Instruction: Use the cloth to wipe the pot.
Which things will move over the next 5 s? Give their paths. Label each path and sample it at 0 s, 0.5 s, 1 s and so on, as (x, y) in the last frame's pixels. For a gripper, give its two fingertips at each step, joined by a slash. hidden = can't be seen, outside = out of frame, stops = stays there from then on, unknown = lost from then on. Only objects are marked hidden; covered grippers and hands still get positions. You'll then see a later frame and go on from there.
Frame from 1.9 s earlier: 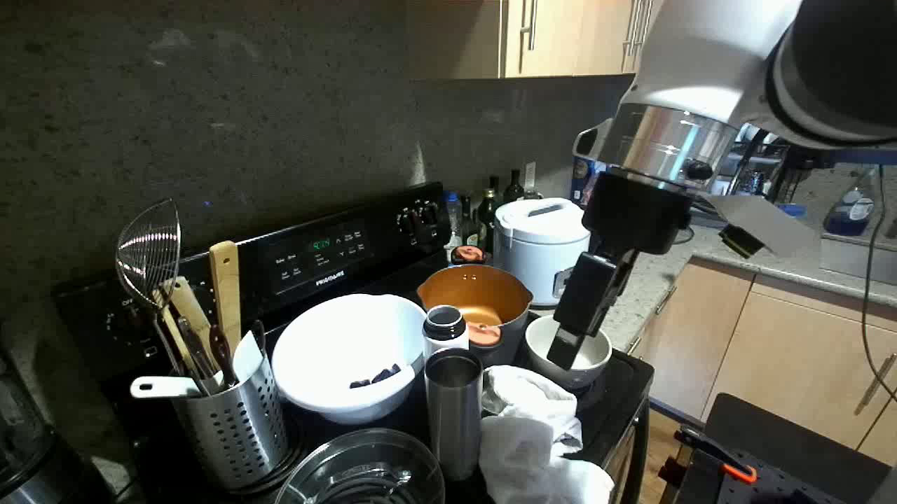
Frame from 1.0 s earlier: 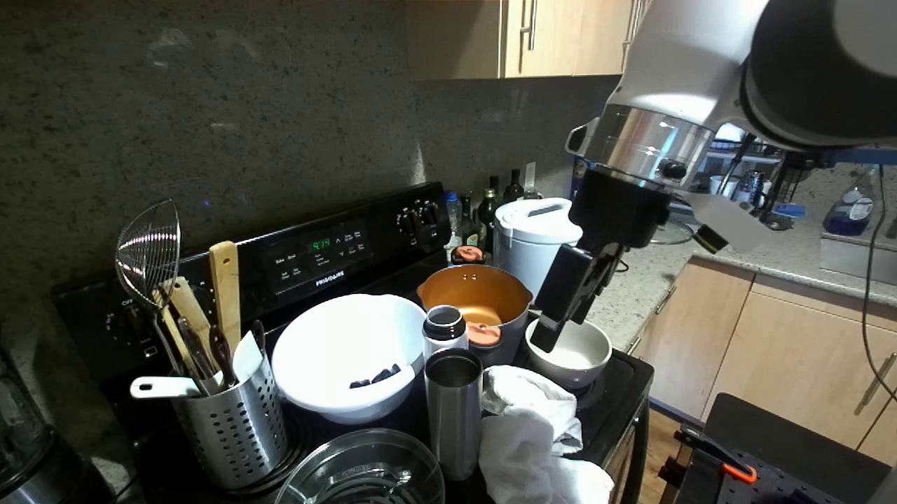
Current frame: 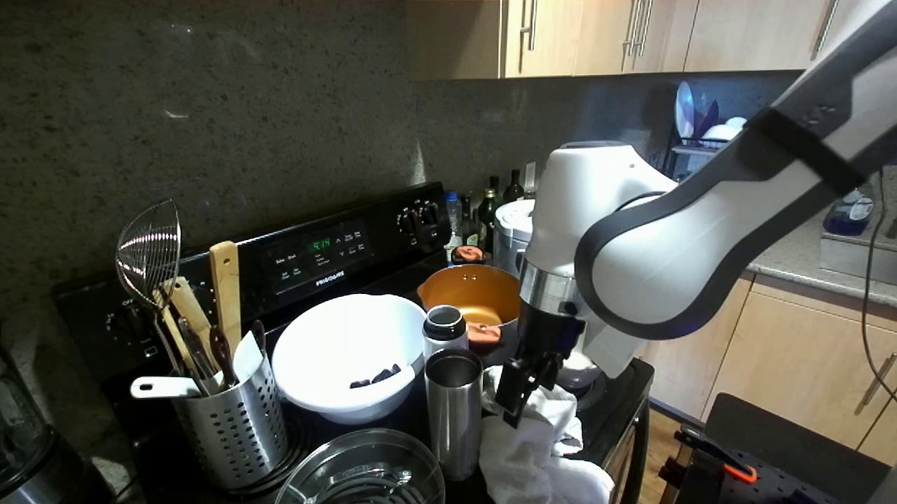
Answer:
white cloth: (538, 445) (538, 445) (538, 448) (536, 453) (547, 450) (572, 401) (552, 314) (527, 267) (501, 220) (487, 259) (485, 279)
gripper: (544, 385)/(512, 418) (541, 415)/(511, 450) (536, 426)/(519, 449) (521, 441)/(516, 448) (546, 447)/(541, 454) (576, 369)/(570, 376) (559, 266)/(552, 269) (530, 176)/(522, 178) (510, 180)/(502, 181) (497, 229)/(489, 230) (491, 259)/(484, 260)

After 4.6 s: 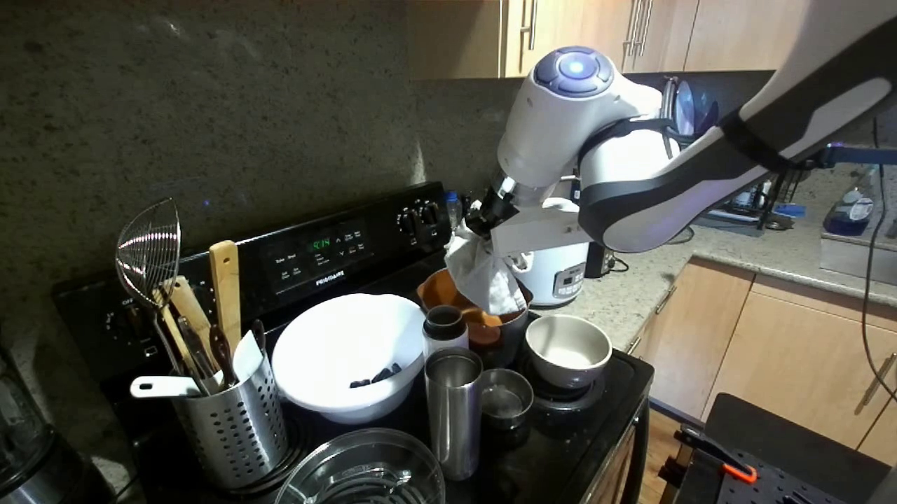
white cloth: (485, 269) (486, 282) (486, 294) (486, 298) (485, 296) (472, 294) (469, 306) (467, 303) (449, 291) (450, 304) (472, 293)
gripper: (495, 236)/(488, 237) (490, 263)/(483, 265) (487, 280)/(480, 281) (498, 298)/(491, 299) (490, 276)/(484, 277) (474, 275)/(468, 276) (469, 304)/(463, 305) (469, 292)/(464, 293) (448, 278)/(443, 280) (448, 303)/(442, 305) (472, 280)/(467, 283)

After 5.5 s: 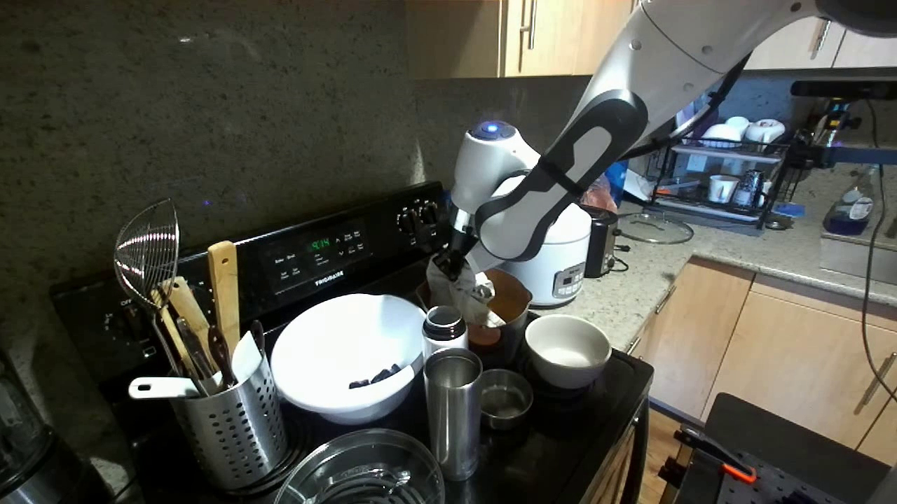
white cloth: (461, 293) (465, 298) (471, 302) (481, 296) (463, 293) (466, 307) (472, 300) (493, 287) (520, 285) (546, 295) (578, 357)
gripper: (460, 278)/(455, 281) (448, 295)/(442, 297) (475, 299)/(470, 302) (482, 274)/(477, 278) (459, 274)/(454, 276) (461, 308)/(455, 311) (474, 283)/(468, 286) (480, 258)/(473, 262) (518, 214)/(510, 217) (539, 249)/(530, 252) (571, 316)/(562, 320)

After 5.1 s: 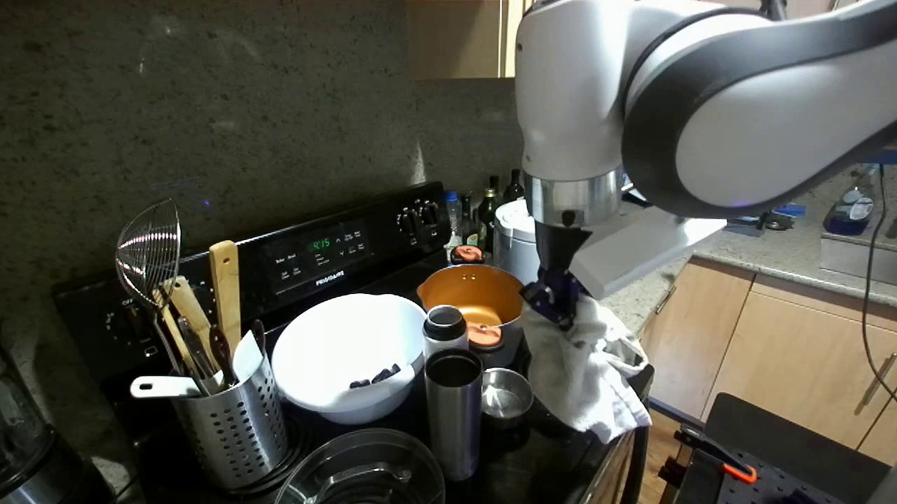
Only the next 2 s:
white cloth: (583, 367) (560, 412) (537, 421) (536, 438) (537, 440)
gripper: (575, 325)/(567, 330) (558, 373)/(550, 378) (541, 375)/(523, 386) (553, 353)/(510, 377) (543, 287)/(494, 313)

